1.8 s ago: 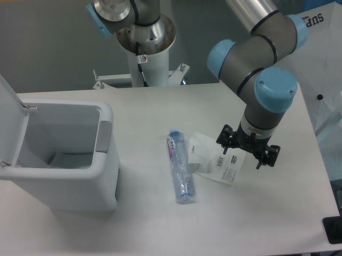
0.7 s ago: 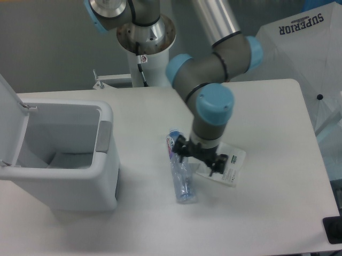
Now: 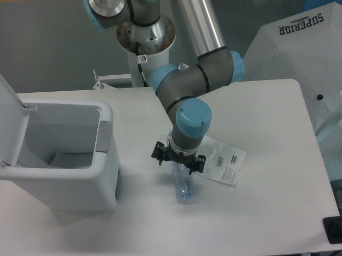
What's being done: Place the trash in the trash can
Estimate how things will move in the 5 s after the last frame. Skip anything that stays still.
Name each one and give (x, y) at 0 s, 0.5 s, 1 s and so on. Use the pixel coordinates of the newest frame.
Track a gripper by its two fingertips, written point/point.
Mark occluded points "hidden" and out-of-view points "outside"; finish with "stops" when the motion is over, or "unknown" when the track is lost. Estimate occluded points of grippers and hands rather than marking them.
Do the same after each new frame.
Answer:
clear plastic bottle: (181, 166) (181, 167) (180, 170) (179, 173) (178, 174) (157, 164) (136, 153) (81, 146) (38, 143) (36, 137) (62, 148)
gripper: (188, 170)/(161, 161) (194, 176)/(166, 171) (192, 185)/(164, 183) (185, 189)/(170, 188) (193, 194)/(174, 193) (195, 207)/(171, 201) (160, 189)/(132, 172) (64, 168)/(38, 142) (29, 163)/(9, 139) (31, 156)/(13, 131) (44, 155)/(18, 118)

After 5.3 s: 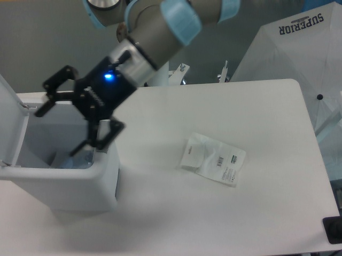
white plastic wrapper: (214, 159) (214, 159) (214, 159) (214, 159) (214, 159) (212, 159) (212, 157) (213, 154) (195, 157) (167, 156) (119, 136)
gripper: (65, 153)/(35, 116) (197, 164)/(160, 138) (234, 193)/(201, 186) (212, 180)/(186, 169) (207, 173)/(184, 158) (196, 163)/(179, 151) (188, 154)/(188, 154) (192, 160)/(192, 160) (183, 166)/(183, 166) (165, 158)/(165, 158) (110, 129)/(110, 129)

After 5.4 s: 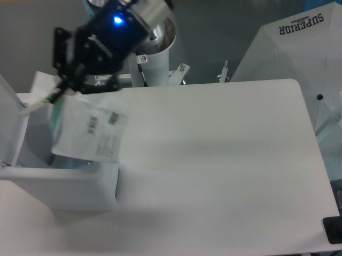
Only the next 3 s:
white plastic wrapper: (81, 121) (53, 108) (57, 145) (58, 151) stops
gripper: (51, 100)/(51, 100) (11, 84)/(10, 83) (28, 115)/outside (64, 134)/(26, 99) (167, 177)/(130, 151) (233, 189)/(198, 171) (252, 188)/(217, 176)

